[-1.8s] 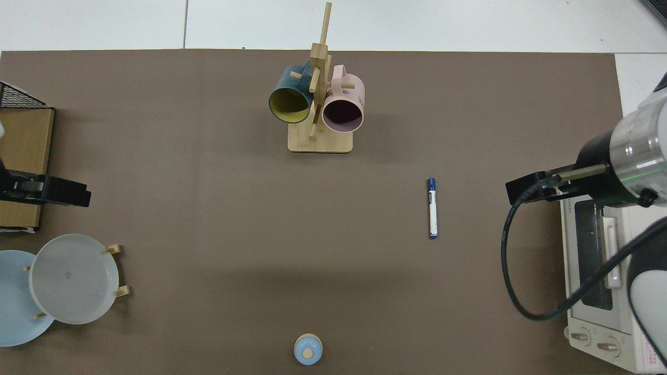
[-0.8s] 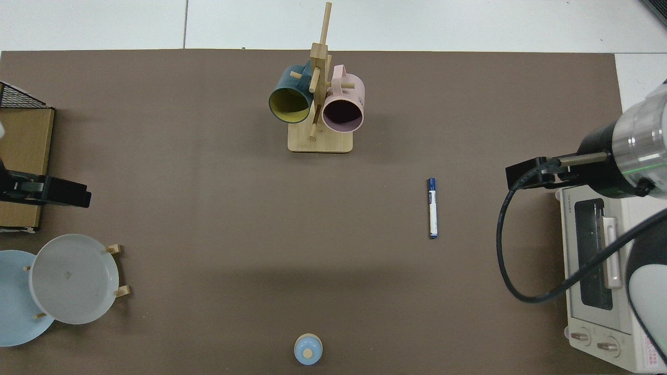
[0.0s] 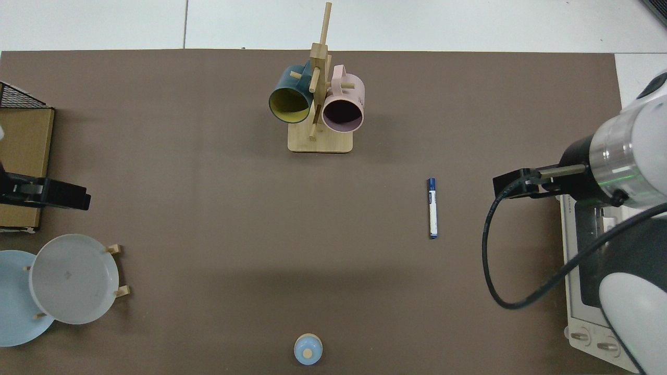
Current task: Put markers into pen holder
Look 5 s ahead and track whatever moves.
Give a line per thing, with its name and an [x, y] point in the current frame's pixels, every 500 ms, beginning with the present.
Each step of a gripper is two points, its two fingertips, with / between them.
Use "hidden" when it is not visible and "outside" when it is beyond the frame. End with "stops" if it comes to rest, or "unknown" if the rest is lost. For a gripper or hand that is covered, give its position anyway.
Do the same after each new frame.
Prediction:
blue-capped white marker: [432, 208] [432, 208] [432, 208] [432, 208] [432, 208] [432, 208] [432, 208] [434, 208] [434, 208] [432, 201] [429, 194]
right gripper: [495, 181]/[498, 196] [438, 176]/[441, 189] [423, 165]/[425, 177] [419, 178]/[430, 188] [422, 194]/[438, 199] [425, 201]/[441, 202] [426, 201]/[440, 202] [429, 201]/[439, 201] [431, 201]/[437, 201] [428, 194]/[435, 194] [418, 189]/[425, 190]

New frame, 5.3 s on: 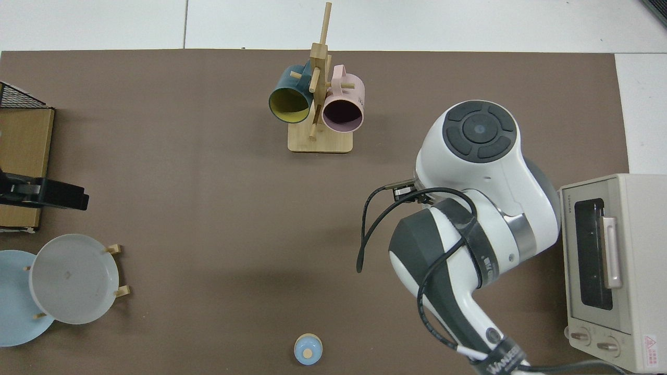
blue-capped white marker: hidden [403, 206] [349, 230] [313, 234] [303, 222] [292, 213] [289, 211] hidden hidden hidden hidden
left gripper: [89, 196]/[87, 206] [111, 201]/[108, 211] [173, 211]/[170, 222] [228, 231]/[224, 241] [265, 251]/[259, 260] [264, 249]/[259, 258] [286, 244]/[277, 255] [290, 241]/[280, 254] [292, 239]/[281, 253] stops
right gripper: [407, 194]/[415, 195] [393, 198]/[401, 199] [338, 217]/[345, 218] [305, 218]/[311, 220] [298, 204]/[304, 207] [291, 194]/[296, 197] [291, 191]/[296, 194] [291, 190]/[296, 193] [292, 188]/[297, 192] stops

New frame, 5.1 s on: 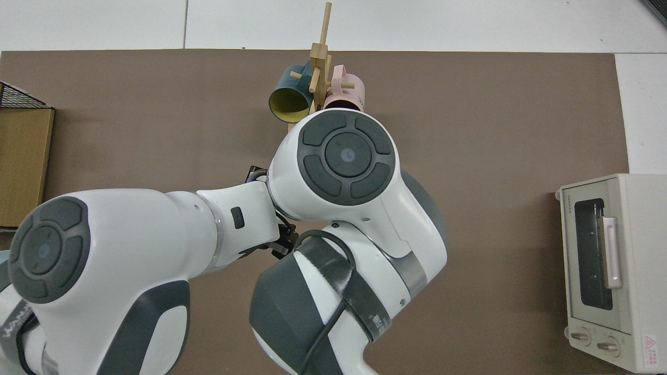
blue-capped white marker: hidden hidden hidden hidden [290, 209] [274, 211] [237, 215] [200, 213] [108, 200] [49, 184] hidden
left gripper: [293, 235]/[283, 250] [289, 237]/[281, 248] [287, 239]/[281, 247] [289, 239]/[283, 248] [290, 240]/[284, 250] [275, 243]/[270, 252] [244, 246]/[239, 255] [209, 243]/[204, 252] [110, 238]/[101, 247] [40, 223]/[29, 230] outside
right gripper: [294, 184]/[299, 187] [295, 182]/[300, 185] [294, 180]/[300, 186] [293, 175]/[299, 185] [326, 171]/[330, 183] [406, 176]/[410, 189] [465, 186]/[469, 200] [497, 194]/[501, 209] [507, 197]/[511, 212] [505, 197]/[509, 212] [504, 189]/[508, 205]

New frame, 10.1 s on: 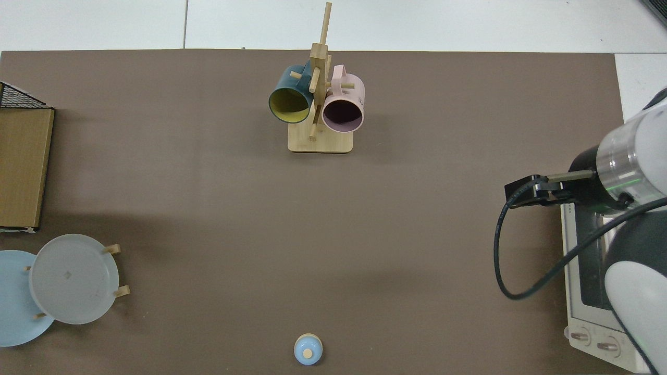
left gripper: outside outside outside outside outside outside [35, 203]/[27, 213] [52, 196]/[47, 208] [56, 198]/[52, 210] [53, 199]/[49, 212] [51, 196]/[47, 208]

